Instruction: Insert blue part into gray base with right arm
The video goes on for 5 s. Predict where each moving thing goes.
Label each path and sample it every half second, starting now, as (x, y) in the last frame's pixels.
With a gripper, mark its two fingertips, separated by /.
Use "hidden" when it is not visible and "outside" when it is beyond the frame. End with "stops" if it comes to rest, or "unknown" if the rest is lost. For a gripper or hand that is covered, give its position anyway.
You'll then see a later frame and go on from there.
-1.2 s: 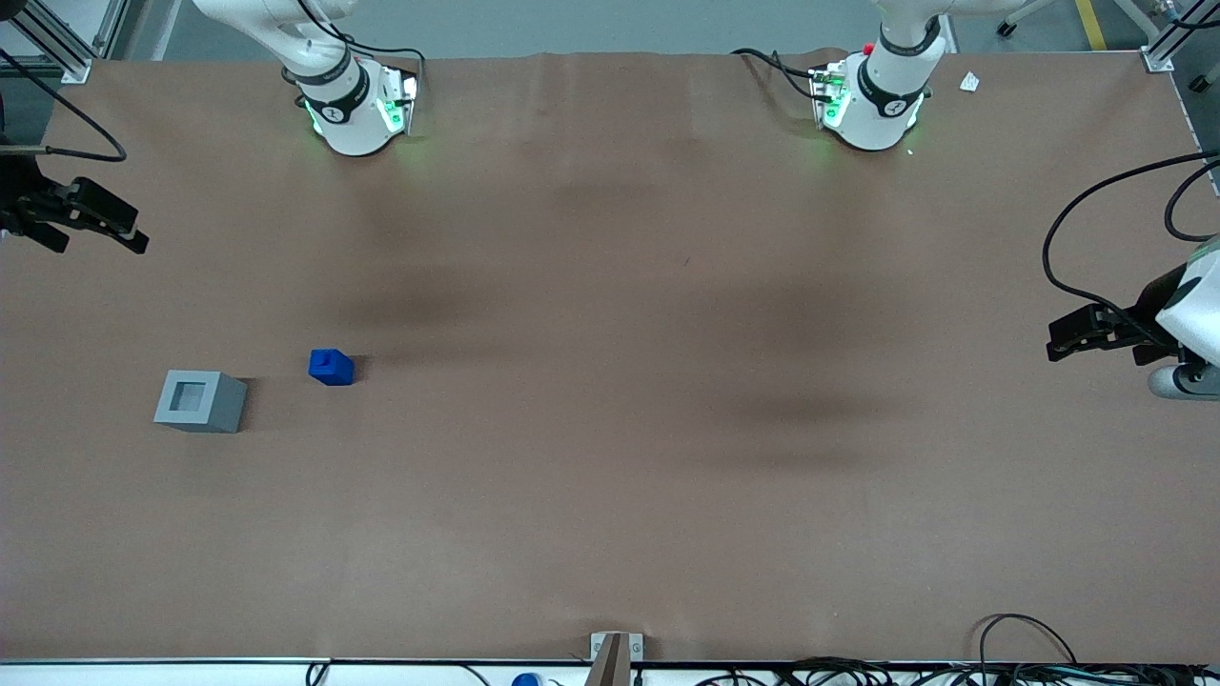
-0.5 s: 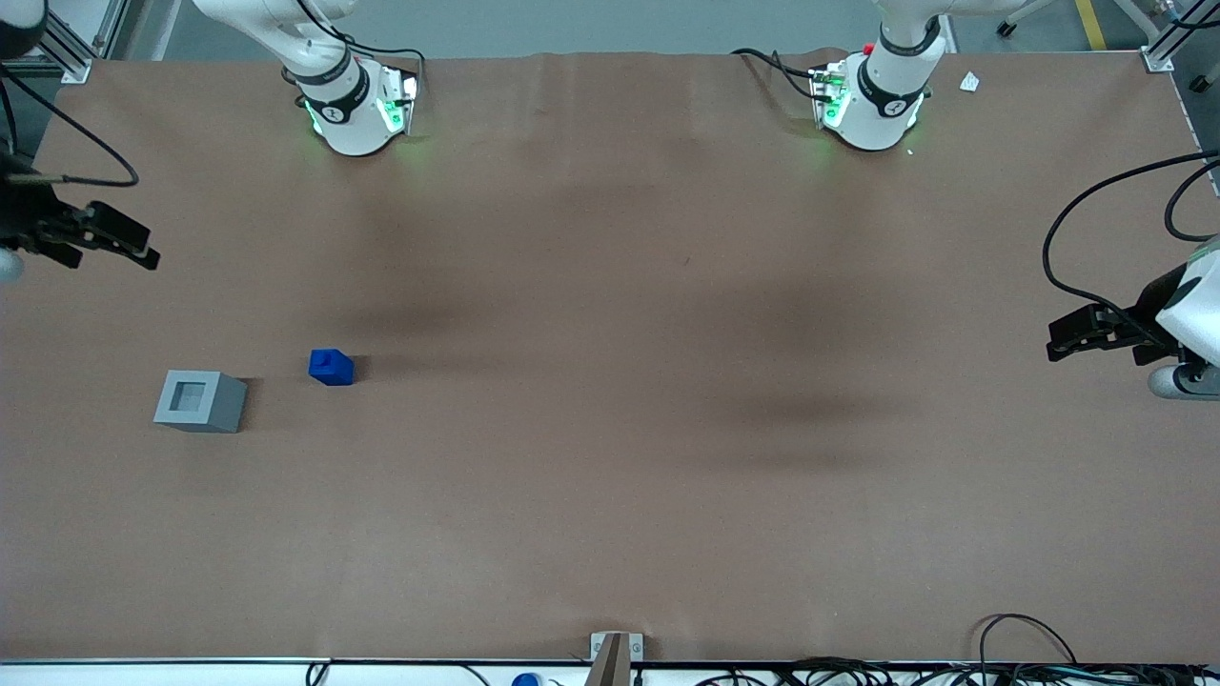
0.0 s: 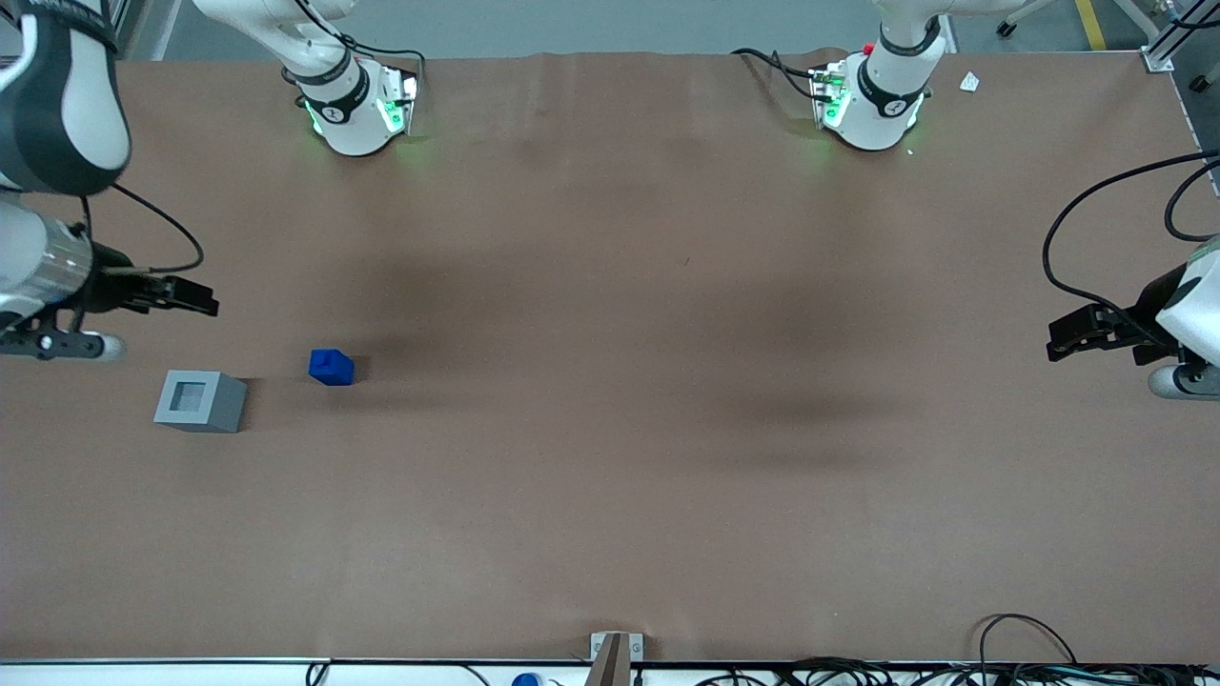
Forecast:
blue block part: (332, 366) (332, 366) (332, 366) (332, 366) (332, 366) (332, 366) (282, 377) (201, 392) (151, 402) (164, 401) (171, 398)
gripper: (154, 308)/(215, 310) (220, 344)/(276, 344) (268, 360)/(320, 357) (296, 363)/(342, 361) (306, 369)/(349, 366) (318, 371)/(344, 369) (279, 376)/(306, 376) (152, 389)/(181, 392) (133, 407)/(161, 410) (147, 404)/(174, 406) (155, 401)/(183, 403)

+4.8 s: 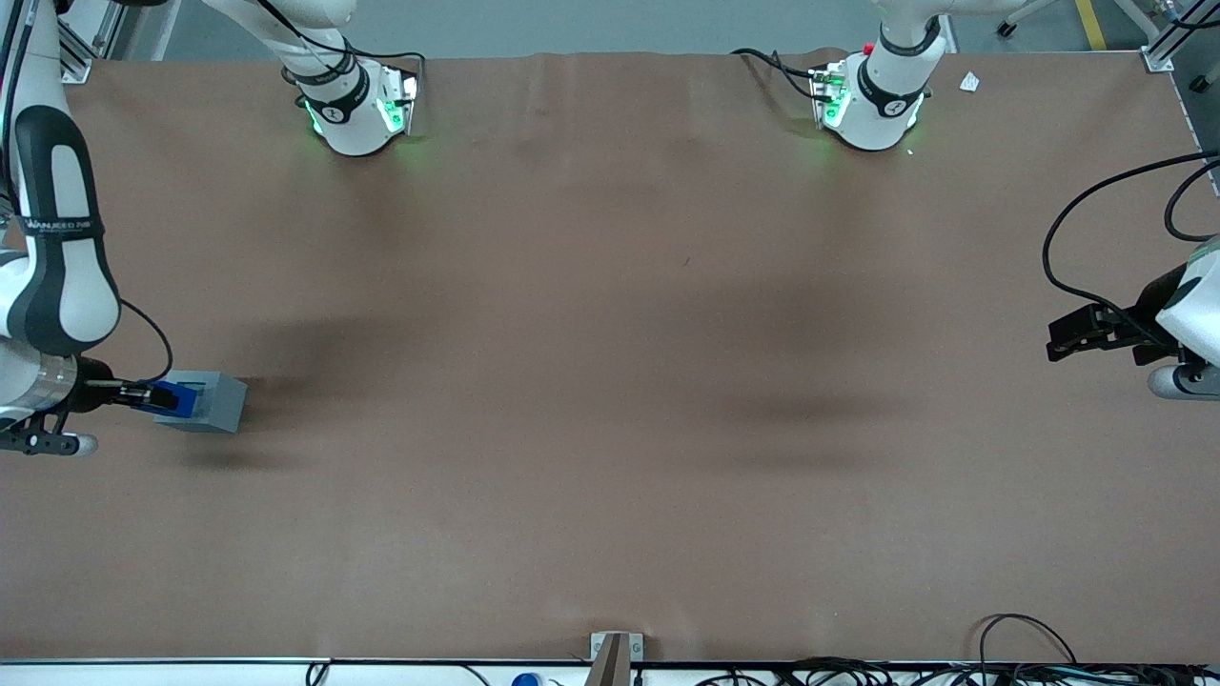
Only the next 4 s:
gripper: (149, 402)/(176, 404) (162, 400)/(190, 401) (158, 398)/(187, 400) (156, 394)/(185, 395) (160, 391)/(188, 393) (142, 391)/(192, 394) (110, 377)/(166, 379) (122, 326)/(186, 331) (109, 254)/(179, 257)

